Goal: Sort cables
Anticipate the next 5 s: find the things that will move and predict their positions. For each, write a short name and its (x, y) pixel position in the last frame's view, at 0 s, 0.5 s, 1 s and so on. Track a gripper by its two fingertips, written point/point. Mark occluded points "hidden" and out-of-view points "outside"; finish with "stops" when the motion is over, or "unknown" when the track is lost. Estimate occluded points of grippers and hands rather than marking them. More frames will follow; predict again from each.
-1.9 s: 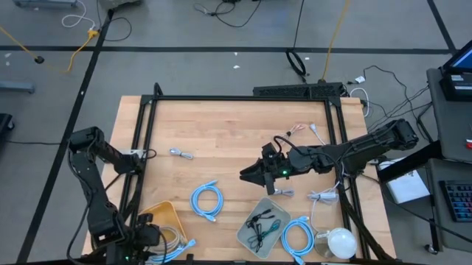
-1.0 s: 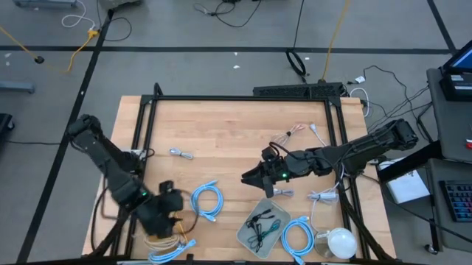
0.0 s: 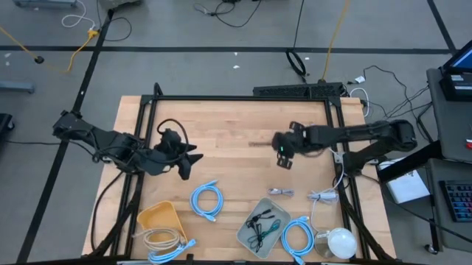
pinkish-white bundled cable: hidden (287, 135) (287, 135) (287, 135) hidden hidden (273, 201) (266, 217) (262, 227) stops
robot's left gripper: (198, 147)/(204, 155) (200, 151)/(206, 158) (200, 150)/(207, 158) (200, 150)/(206, 157) (200, 150)/(206, 157) (198, 149)/(205, 157) (198, 151)/(204, 157) (199, 154)/(202, 158) (199, 162)/(202, 166) stops
robot's right gripper: (282, 147)/(284, 142) (291, 141)/(292, 136) (288, 134)/(288, 129) (286, 143)/(287, 138) (283, 146)/(283, 145) (276, 169)/(276, 168) (279, 210)/(279, 210) (270, 227)/(270, 227) (267, 230)/(267, 230) (266, 233)/(265, 230) (267, 225)/(265, 218)

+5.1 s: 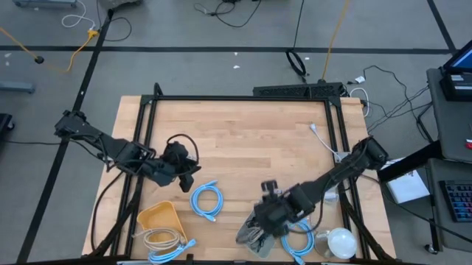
coiled blue cable: (206, 200) (206, 200) (206, 200) (206, 200) (207, 201) (210, 202) (215, 186) (220, 166) (223, 150) (217, 148) (214, 147)
robot's left gripper: (199, 163)/(202, 168) (197, 179)/(198, 184) (196, 193)/(201, 199) (190, 193)/(198, 197) (191, 192)/(198, 196) (195, 194)/(199, 197) (210, 191)/(211, 192) (213, 165)/(214, 165) (210, 143)/(211, 144) (198, 139)/(198, 140) (203, 141)/(204, 142)
robot's right gripper: (265, 214)/(264, 207) (244, 183)/(246, 177) (236, 178)/(238, 171) (230, 179)/(231, 172) (228, 178)/(230, 171) (232, 180)/(233, 173) (244, 191)/(244, 184) (232, 183)/(233, 175) (227, 171)/(228, 165) (231, 160)/(233, 155) (228, 154)/(230, 149)

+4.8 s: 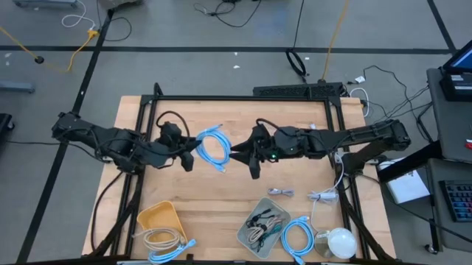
coiled blue cable: (213, 147) (216, 147) (216, 153) (216, 154) (219, 158) (222, 164) (220, 172) (210, 183) (209, 188) (205, 177) (201, 172)
robot's left gripper: (201, 140)/(202, 141) (204, 141)/(205, 142) (203, 147)/(204, 148) (204, 143)/(205, 144) (205, 141)/(206, 142) (208, 143)/(209, 145) (185, 123)/(191, 127) (181, 129)/(185, 131) (176, 158)/(178, 162) (192, 166)/(193, 179) (191, 157)/(191, 166)
robot's right gripper: (229, 154)/(230, 149) (229, 151)/(231, 146) (232, 149)/(234, 144) (225, 159)/(226, 154) (225, 164)/(226, 157) (222, 163)/(223, 162) (235, 183)/(235, 181) (218, 189)/(218, 188) (216, 202)/(216, 201) (210, 184)/(210, 182) (204, 184)/(204, 183)

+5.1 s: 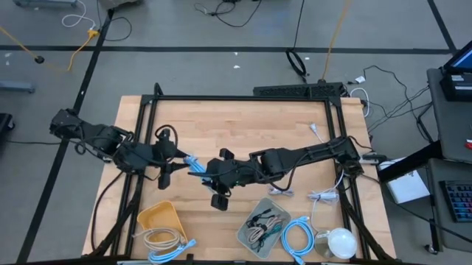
coiled blue cable: (200, 172) (177, 186) (142, 235) (136, 248) (158, 235) (158, 234) (154, 242) (157, 236) (157, 232) stops
robot's left gripper: (191, 158)/(191, 166) (172, 173)/(173, 175) (143, 218)/(142, 219) (134, 235)/(133, 237) (156, 220)/(155, 222) (158, 216)/(158, 217) (153, 228)/(152, 229) (153, 221)/(152, 222) (156, 211)/(154, 216) (172, 201)/(171, 206) (144, 219)/(142, 225)
robot's right gripper: (203, 184)/(203, 182) (205, 189)/(207, 181) (207, 191)/(209, 181) (203, 191)/(204, 181) (202, 193)/(204, 183) (202, 194)/(204, 185) (199, 192)/(201, 182) (196, 191)/(198, 182) (196, 191)/(198, 181) (197, 191)/(199, 182) (209, 191)/(211, 182)

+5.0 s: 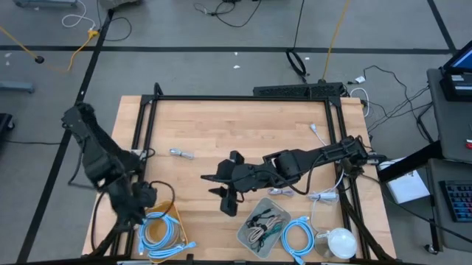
coiled blue cable: (156, 232) (156, 232) (156, 232) (156, 232) (157, 233) (157, 233) (164, 231) (167, 236) stops
coiled beige cable: (162, 237) (162, 237) (162, 237) (163, 236) (164, 236) (164, 236) (171, 235) stops
robot's left gripper: (144, 219)/(142, 225) (157, 242)/(156, 251) (163, 233)/(164, 241) (159, 243)/(160, 251) (165, 241)/(166, 250) (164, 244)/(164, 247) (171, 243)/(172, 245) (173, 250)/(173, 252) (176, 255)/(176, 256) (174, 250)/(174, 251) (171, 252)/(170, 253)
robot's right gripper: (209, 191)/(211, 182) (213, 183)/(216, 174) (215, 194)/(216, 185) (218, 192)/(219, 182) (218, 189)/(219, 179) stops

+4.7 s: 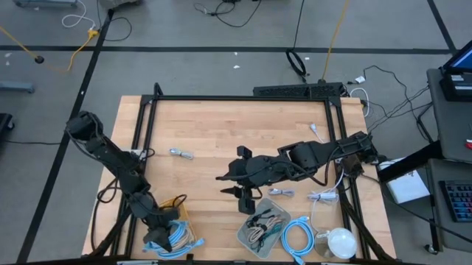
coiled blue cable: (167, 237) (168, 237) (168, 237) (169, 235) (169, 232) (170, 234) (170, 231) (170, 229) stops
robot's left gripper: (171, 252)/(170, 253) (171, 251)/(170, 252) (172, 250)/(171, 252) (174, 247)/(173, 249) (175, 243)/(175, 246) (174, 243)/(174, 247) (176, 240)/(177, 246) (177, 233)/(178, 241) (177, 220)/(179, 229) (176, 167)/(178, 175) (174, 157)/(176, 167)
robot's right gripper: (221, 190)/(222, 180) (221, 190)/(222, 180) (220, 190)/(221, 180) (219, 190)/(220, 179) (219, 190)/(219, 179) (219, 190)/(219, 179) (219, 189)/(219, 178) (219, 189)/(219, 178) (218, 187)/(219, 177) (218, 180)/(220, 169) (213, 170)/(217, 162)

